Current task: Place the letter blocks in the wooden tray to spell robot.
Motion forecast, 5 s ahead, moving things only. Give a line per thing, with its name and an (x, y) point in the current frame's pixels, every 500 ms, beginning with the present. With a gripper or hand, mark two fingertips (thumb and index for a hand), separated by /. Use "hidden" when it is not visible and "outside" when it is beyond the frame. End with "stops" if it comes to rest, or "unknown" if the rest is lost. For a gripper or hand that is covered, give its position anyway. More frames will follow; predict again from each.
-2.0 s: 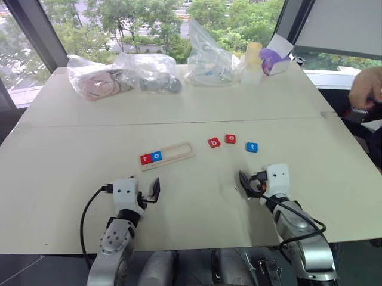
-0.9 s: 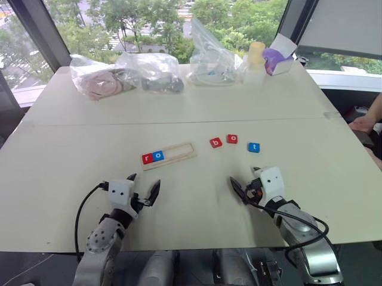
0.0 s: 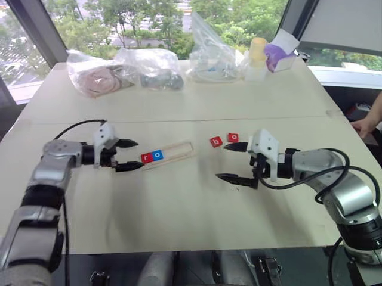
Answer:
wooden tray: (167, 156) (165, 154) (163, 154) (164, 154) (174, 173) (181, 187) (182, 187) (179, 185) stops
red letter r block: (146, 159) (144, 157) (142, 157) (145, 156) (153, 171) (159, 184) (159, 186) (158, 180) stops
blue letter o block: (156, 156) (155, 155) (153, 154) (156, 154) (166, 170) (173, 184) (173, 184) (171, 181) stops
red letter b block: (214, 142) (214, 142) (214, 142) (214, 142) (214, 142) (214, 142) (214, 142) (211, 141) (209, 141) (223, 147) (242, 179)
left gripper: (138, 144)/(144, 164) (150, 147)/(154, 166) (147, 148)/(150, 169) (146, 150)/(149, 167) (156, 163)/(156, 184) (163, 175)/(162, 198) (164, 176)/(164, 203) (144, 163)/(149, 188) (142, 151)/(150, 175) (145, 144)/(155, 168) (151, 141)/(160, 165)
right gripper: (215, 175)/(223, 147) (214, 179)/(222, 152) (214, 178)/(223, 150) (214, 177)/(223, 150) (215, 176)/(223, 149) (214, 176)/(223, 149) (203, 148)/(222, 130) (200, 147)/(215, 132) (201, 146)/(212, 135) (217, 151)/(225, 143) (236, 181)/(245, 172)
human hand: (361, 136)/(351, 125) (357, 133)/(347, 122) (346, 124)/(343, 120) (344, 123)/(340, 118) (349, 128)/(344, 121) (347, 125)/(343, 120) stops

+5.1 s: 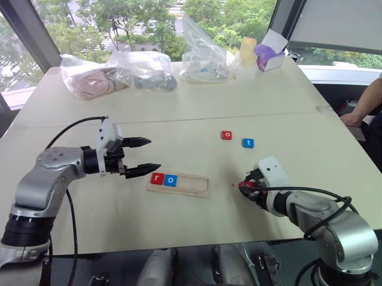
red letter b block: (245, 187) (247, 188) (245, 188) (229, 181) (203, 171) (195, 176) (186, 181) stops
left gripper: (152, 141)/(161, 165) (154, 141)/(164, 165) (156, 140)/(166, 164) (155, 141)/(166, 165) (153, 143)/(165, 167) (152, 145)/(163, 170) (150, 147)/(161, 172) (150, 148)/(162, 173) (151, 148)/(162, 172) (152, 148)/(164, 172) (151, 154)/(161, 178)
right gripper: (239, 188)/(249, 179) (248, 191)/(254, 161) (249, 197)/(246, 175) (231, 188)/(230, 174) (204, 178)/(206, 164) (195, 183)/(198, 169) (187, 188)/(190, 174) (186, 188)/(192, 169) (196, 171)/(206, 148) (206, 160)/(223, 139) (193, 180)/(201, 156)
human hand: (344, 123)/(340, 119) (349, 129)/(341, 120) (345, 124)/(340, 119) (345, 124)/(340, 119) (345, 124)/(341, 119) (345, 124)/(341, 119) (345, 123)/(340, 119) (346, 124)/(341, 119) (350, 129)/(343, 120) (353, 131)/(343, 120) (347, 125)/(341, 119)

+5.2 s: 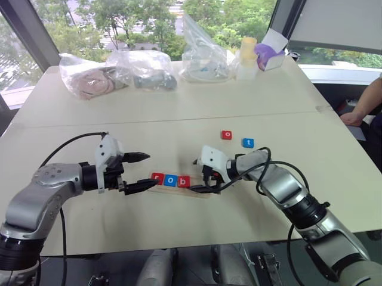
red letter o block: (227, 135) (227, 135) (227, 135) (226, 135) (230, 148) (236, 166) (240, 179) (240, 179) (239, 180) (230, 175) (227, 173)
left gripper: (150, 156)/(159, 181) (150, 155)/(160, 179) (153, 151)/(163, 175) (152, 151)/(164, 174) (155, 150)/(166, 173) (158, 149)/(169, 172) (161, 148)/(171, 171) (162, 151)/(172, 176) (161, 155)/(168, 183) (160, 154)/(166, 182) (160, 152)/(167, 178)
right gripper: (187, 188)/(193, 163) (191, 174)/(198, 151) (208, 142)/(225, 128) (217, 137)/(231, 130) (225, 148)/(239, 139) (232, 162)/(249, 148) (241, 184)/(250, 160) (239, 192)/(239, 166) (237, 189)/(234, 173) (227, 182)/(228, 169) (222, 186)/(225, 164)

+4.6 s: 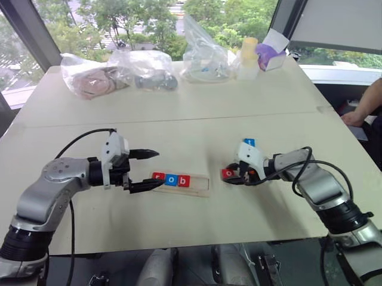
red letter o block: (227, 173) (227, 173) (228, 173) (220, 175) (203, 179) (198, 180) stops
right gripper: (223, 180)/(226, 167) (222, 187)/(224, 163) (224, 182)/(225, 166) (215, 182)/(218, 169) (198, 185)/(203, 172) (194, 186)/(199, 174) (191, 189)/(197, 176) (189, 189)/(196, 174) (189, 194)/(195, 170) (204, 181)/(212, 158) (203, 181)/(211, 158)

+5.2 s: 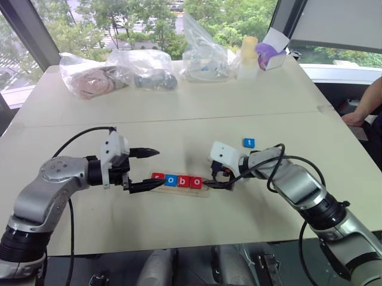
blue letter t block: (248, 143) (248, 143) hidden (248, 143) (248, 151) (248, 161) (245, 178) (245, 179) (244, 179) (241, 177) (217, 172)
left gripper: (160, 153)/(167, 180) (159, 153)/(167, 181) (159, 153)/(166, 181) (164, 150)/(173, 176) (166, 154)/(173, 183) (170, 160)/(174, 191) (178, 161)/(180, 191) (175, 158)/(179, 187) (172, 157)/(176, 186) (169, 157)/(174, 187) (168, 155)/(174, 184)
right gripper: (202, 182)/(209, 159) (196, 184)/(205, 160) (217, 150)/(233, 131) (235, 139)/(257, 132) (239, 151)/(256, 145) (241, 164)/(255, 158) (237, 180)/(250, 173) (241, 191)/(249, 169) (243, 189)/(245, 168) (238, 184)/(237, 170) (210, 177)/(215, 165)

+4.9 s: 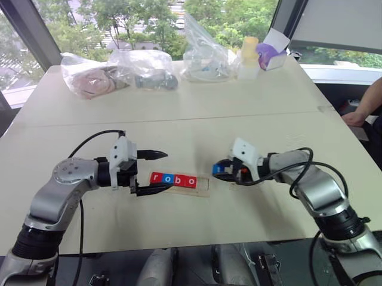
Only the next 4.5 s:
blue letter t block: (219, 170) (207, 179) (204, 181) (204, 182) stops
left gripper: (168, 155)/(174, 184) (168, 157)/(173, 186) (168, 157)/(173, 187) (167, 156)/(172, 185) (167, 154)/(172, 184) (167, 153)/(172, 182) (168, 153)/(173, 182) (167, 153)/(173, 181) (167, 151)/(172, 180) (161, 161)/(167, 190)
right gripper: (213, 175)/(217, 163) (200, 185)/(208, 173) (199, 187)/(207, 175) (201, 181)/(209, 167) (203, 175)/(211, 160) (211, 174)/(218, 158) (211, 180)/(217, 163) (209, 182)/(215, 164) (207, 185)/(211, 166) (215, 177)/(220, 159)

